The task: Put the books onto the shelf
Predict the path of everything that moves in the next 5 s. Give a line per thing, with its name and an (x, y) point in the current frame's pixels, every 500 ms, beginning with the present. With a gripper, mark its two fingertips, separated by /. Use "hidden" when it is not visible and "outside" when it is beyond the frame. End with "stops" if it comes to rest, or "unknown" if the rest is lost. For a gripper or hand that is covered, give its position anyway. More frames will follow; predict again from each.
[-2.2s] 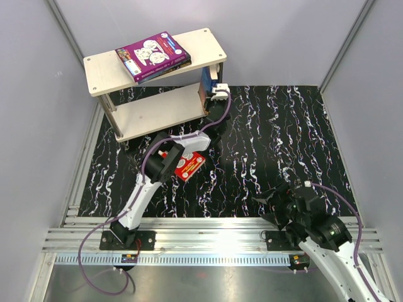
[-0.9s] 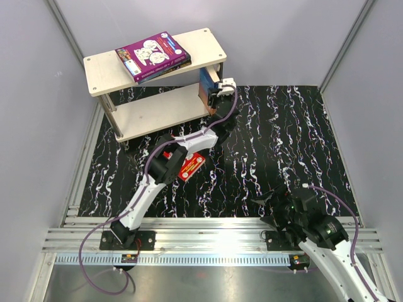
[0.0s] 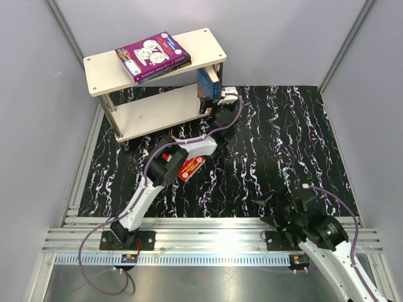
red book: (182, 158) (182, 158) (182, 158) (182, 158) (182, 158) (182, 158) (185, 160) (190, 167) (194, 172) (200, 172) (208, 169)
robot's left gripper: (202, 98)/(221, 96) (200, 111)/(223, 109) (168, 161)/(189, 153) (159, 179)/(176, 167) (164, 173)/(180, 161) (167, 159)/(179, 149) (169, 165)/(181, 155) (176, 165)/(187, 156) (182, 165)/(192, 157) (185, 174)/(195, 167) (189, 176)/(201, 168)
robot's right gripper: (253, 200)/(261, 218) (258, 197)/(266, 213) (233, 180)/(247, 195) (199, 140)/(213, 149) (194, 142)/(205, 152) (189, 145)/(199, 155) (197, 159)/(201, 163) (199, 179)/(203, 183) (200, 182)/(205, 186) (198, 174)/(202, 177) (209, 179)/(211, 180)

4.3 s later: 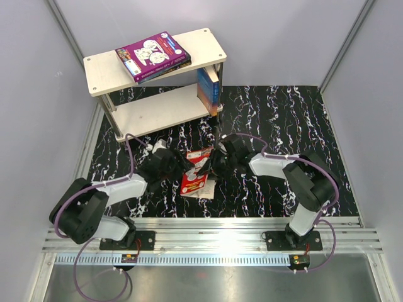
red book: (197, 172) (205, 170) (213, 168) (215, 162) (217, 164) (219, 164) (216, 150) (212, 120) (207, 108) (189, 105) (188, 99)
robot's left gripper: (184, 173)/(194, 165) (188, 175)/(198, 168) (192, 169)/(203, 161) (202, 161)/(208, 153) (215, 158)/(219, 154) (223, 158)/(225, 157) (208, 144)/(211, 143) (211, 121)/(214, 121) (210, 106)/(213, 107) (182, 106)/(185, 105) (187, 98)/(189, 98)
robot's right gripper: (197, 174)/(202, 178) (204, 178)/(206, 179) (216, 173)/(217, 174) (217, 168)/(219, 168) (218, 169)/(220, 170) (219, 172)/(236, 180) (247, 180)/(267, 187) (259, 186)/(280, 190) (251, 187)/(274, 187) (241, 175)/(263, 174) (244, 170)/(264, 171)

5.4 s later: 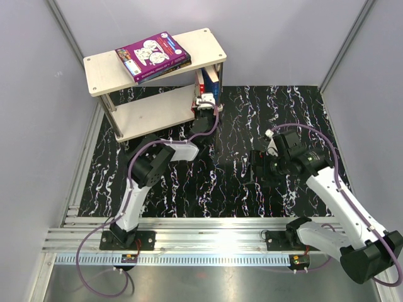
robot's left gripper: (199, 96)/(202, 96) (201, 87)/(204, 86) (203, 93)/(205, 93) (194, 103)/(209, 103) (191, 106)/(211, 107) (191, 132)/(213, 133) (193, 159)/(216, 159) (132, 163)/(158, 158) (110, 164)/(134, 158) (109, 165)/(129, 156) (115, 151)/(136, 146)
robot's right gripper: (243, 182)/(263, 184) (242, 187)/(261, 190) (240, 188)/(258, 192) (239, 189)/(258, 192) (240, 189)/(258, 193) (242, 188)/(259, 191) (257, 162)/(275, 163) (274, 177)/(289, 176) (262, 171)/(278, 173) (264, 169)/(280, 172) (260, 157)/(277, 160)

